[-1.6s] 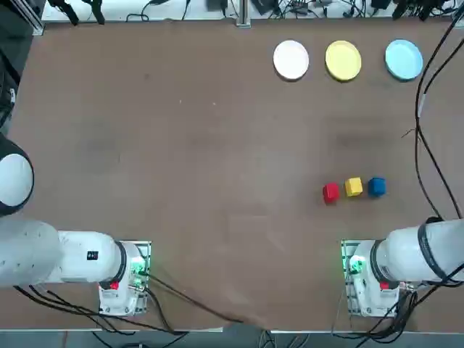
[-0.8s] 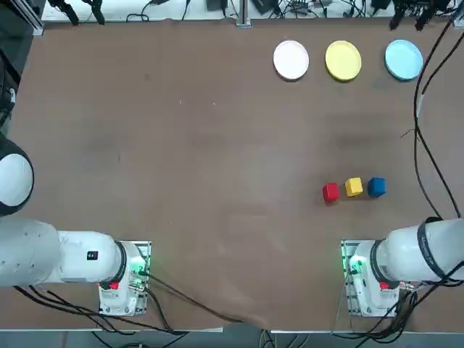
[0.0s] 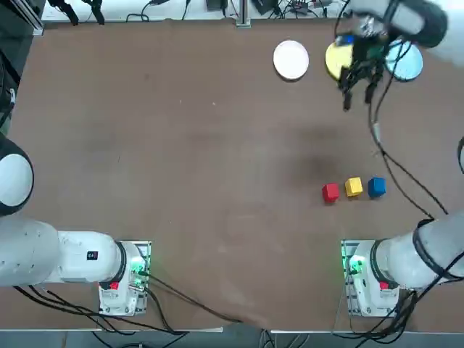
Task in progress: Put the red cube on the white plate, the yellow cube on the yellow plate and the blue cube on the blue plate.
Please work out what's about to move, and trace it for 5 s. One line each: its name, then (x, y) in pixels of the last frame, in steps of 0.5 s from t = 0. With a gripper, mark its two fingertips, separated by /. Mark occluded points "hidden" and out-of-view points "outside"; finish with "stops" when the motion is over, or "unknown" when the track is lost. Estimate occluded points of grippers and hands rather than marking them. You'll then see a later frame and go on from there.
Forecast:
red cube: (331, 192) (331, 192) (331, 192) (331, 192) (331, 192) (331, 192) (331, 192) (331, 192) (331, 187) (332, 180) (331, 106)
right gripper: (346, 109)/(368, 102) (337, 147)/(358, 141) (329, 184)/(349, 180) (328, 185)/(347, 181) (326, 187)/(345, 183) (325, 188)/(344, 184) (324, 191)/(343, 187) (324, 194)/(342, 190) (323, 189)/(341, 186) (323, 182)/(341, 179) (323, 109)/(341, 105)

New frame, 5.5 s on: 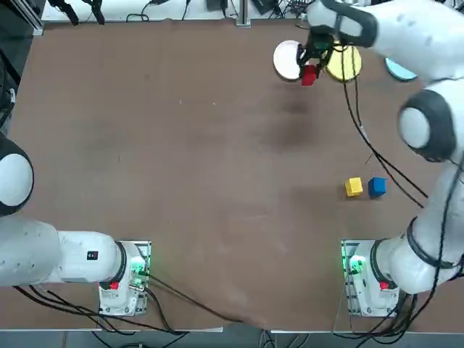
red cube: (309, 75) (303, 68) (298, 61) (294, 58) stops
right gripper: (301, 76)/(318, 74) (296, 69)/(311, 68) (290, 62)/(305, 62) (288, 58)/(303, 58) (287, 57)/(304, 57) (305, 27)/(324, 29) (344, 11)/(365, 11) (390, 8)/(414, 8) (393, 23)/(418, 23) (375, 63)/(398, 63) (365, 113)/(387, 112)

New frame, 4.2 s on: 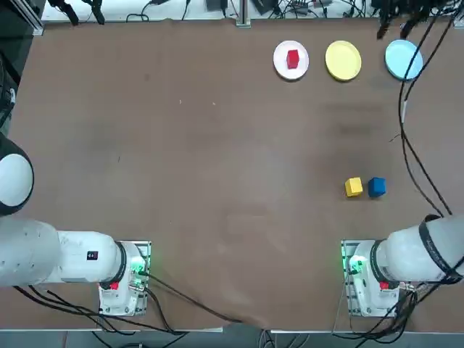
yellow cube: (354, 186) (354, 186) (354, 186) (354, 186) (354, 186) (354, 186) (355, 186) (356, 187) (360, 144) (353, 95) (347, 46)
right gripper: (379, 38)/(403, 38) (370, 88)/(392, 88) (361, 138)/(381, 137) (353, 176)/(373, 176) (351, 180)/(370, 180) (349, 183)/(368, 183) (348, 186)/(367, 186) (349, 189)/(365, 189) (352, 144)/(368, 144) (347, 96)/(361, 96) (341, 49)/(355, 49)

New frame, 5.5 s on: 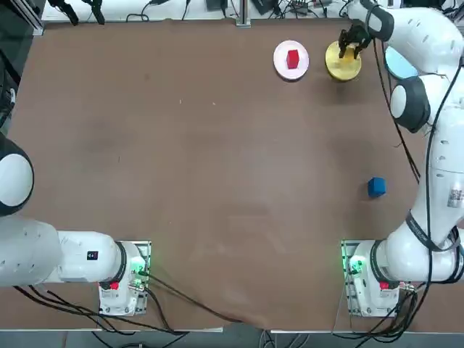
right gripper: (341, 57)/(355, 58) (339, 59)/(355, 61) (342, 40)/(360, 41) (355, 12)/(374, 14) (382, 45)/(404, 47) (393, 83)/(414, 84) (385, 118)/(405, 120) (375, 147)/(395, 150) (367, 170)/(387, 174) (368, 176)/(388, 181) (372, 180)/(392, 185)

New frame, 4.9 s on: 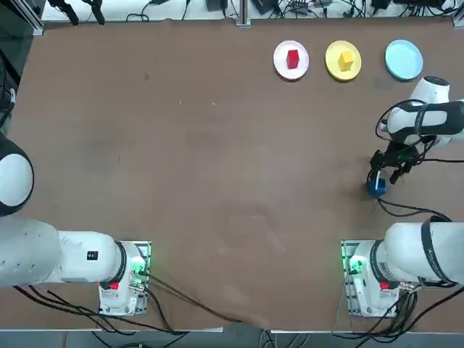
blue cube: (376, 187) (376, 187) (378, 188) (382, 183) (395, 115) (394, 65) (410, 43) (414, 53) (412, 57) (409, 60) (406, 62)
right gripper: (372, 179)/(392, 183) (373, 183)/(393, 188) (370, 186)/(389, 191) (375, 180)/(392, 185) (387, 115)/(404, 117) (386, 66)/(404, 67) (402, 43)/(418, 46) (406, 54)/(422, 56) (404, 59)/(420, 59) (401, 60)/(419, 61) (399, 57)/(418, 59)

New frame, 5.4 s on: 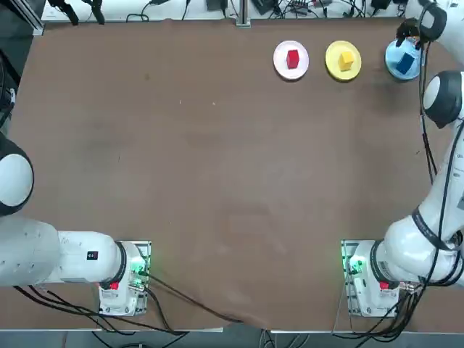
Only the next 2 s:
right gripper: (398, 46)/(418, 49) (402, 29)/(423, 31) (397, 18)/(421, 19) (384, 23)/(410, 24) (376, 32)/(401, 33)

